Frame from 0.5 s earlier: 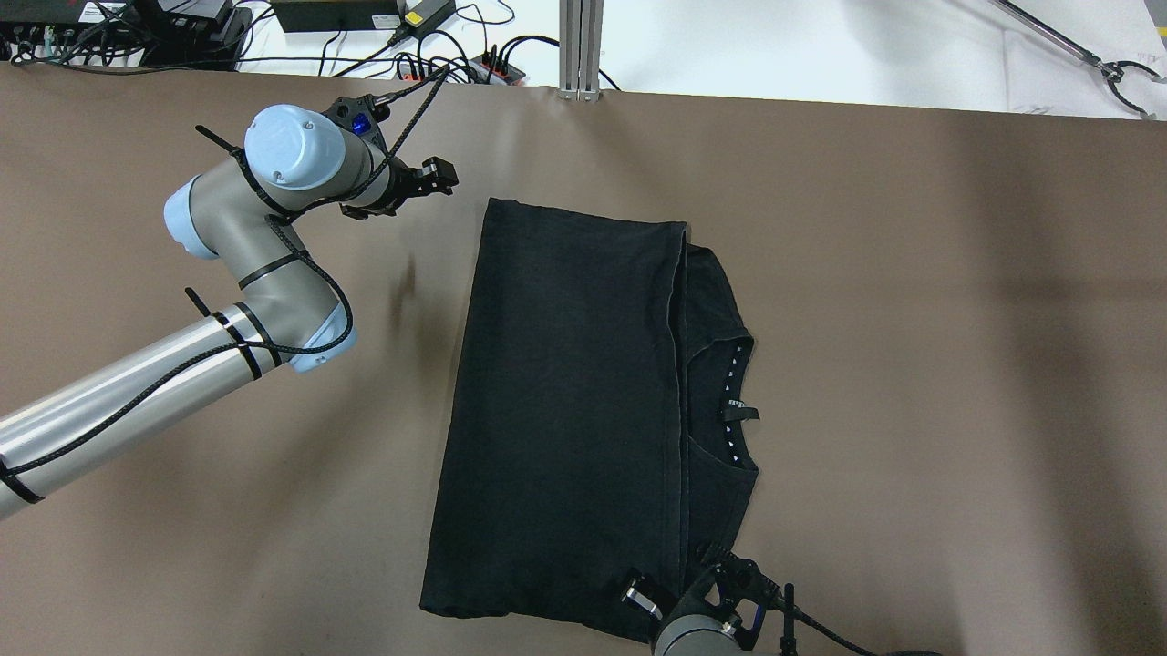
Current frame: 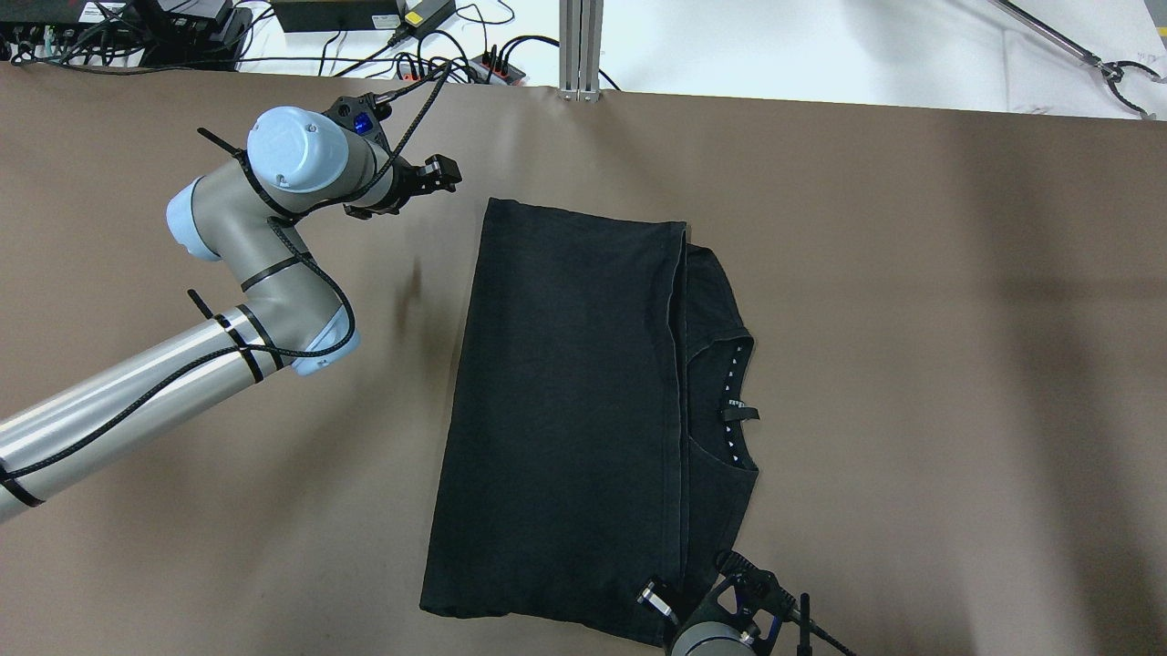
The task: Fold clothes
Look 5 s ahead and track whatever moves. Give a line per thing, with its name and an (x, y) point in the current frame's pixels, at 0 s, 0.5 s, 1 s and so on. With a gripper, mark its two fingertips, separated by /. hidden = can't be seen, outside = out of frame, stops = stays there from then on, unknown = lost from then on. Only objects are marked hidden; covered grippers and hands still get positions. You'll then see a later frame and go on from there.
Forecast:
black T-shirt: (585, 419) (585, 419) (585, 419) (585, 419) (585, 419) (585, 419) (585, 419) (586, 420) (587, 421) (589, 408) (592, 389)
robot's left gripper: (398, 208)/(450, 187) (400, 207)/(452, 186) (400, 208)/(451, 187) (403, 219)/(453, 195) (391, 348)/(436, 311) (395, 525)/(439, 488) (416, 619)/(448, 595) (435, 596)/(436, 595) (431, 581)/(432, 580) (410, 604)/(410, 603) (428, 513)/(428, 513)
robot's right gripper: (661, 591)/(696, 620) (666, 593)/(697, 619) (676, 604)/(676, 605) (672, 601)/(672, 601) (672, 600)/(672, 600) (681, 601)/(681, 601) (680, 601)/(681, 601) (684, 598)/(684, 599) (683, 597)/(684, 598) (687, 599)/(688, 599) (695, 552)/(696, 552)

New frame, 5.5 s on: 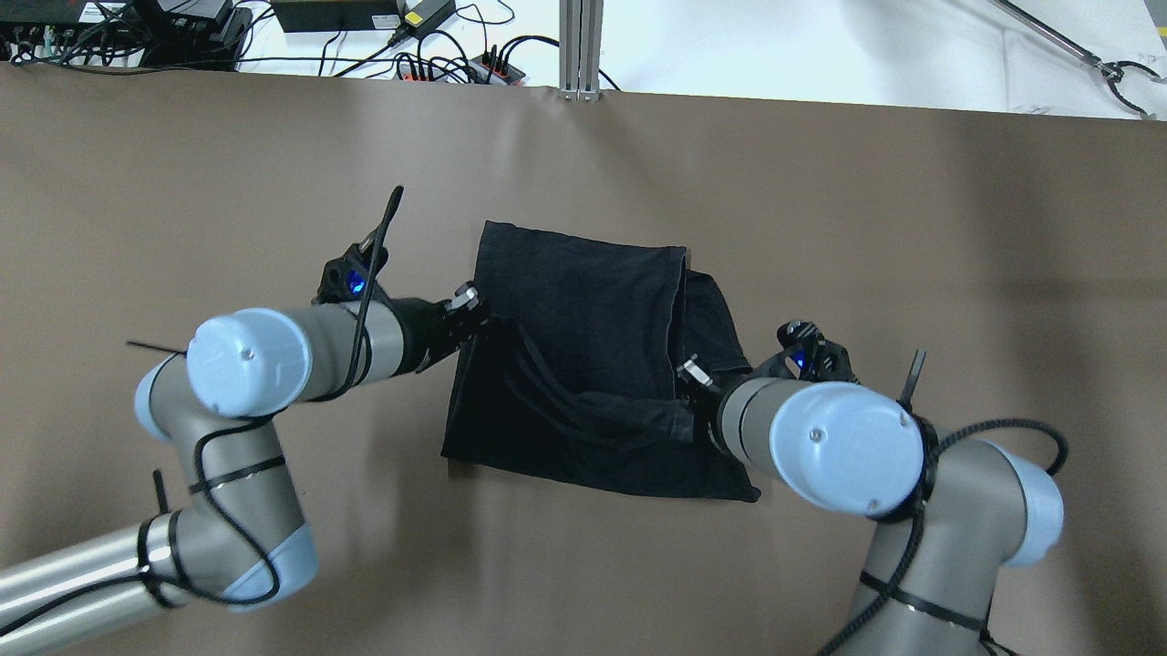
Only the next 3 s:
black T-shirt: (594, 370) (594, 336) (587, 312) stops
robot's left gripper: (488, 326)/(489, 325) (493, 223)/(493, 223) (479, 193)/(487, 185) (449, 181)/(483, 149) (326, 161)/(381, 158) (73, 139)/(132, 164) outside
robot's right gripper: (694, 403)/(694, 404) (698, 298)/(698, 298) (689, 227)/(696, 232) (700, 189)/(748, 217) (822, 203)/(882, 197) (1027, 200)/(1089, 174) (1130, 234)/outside

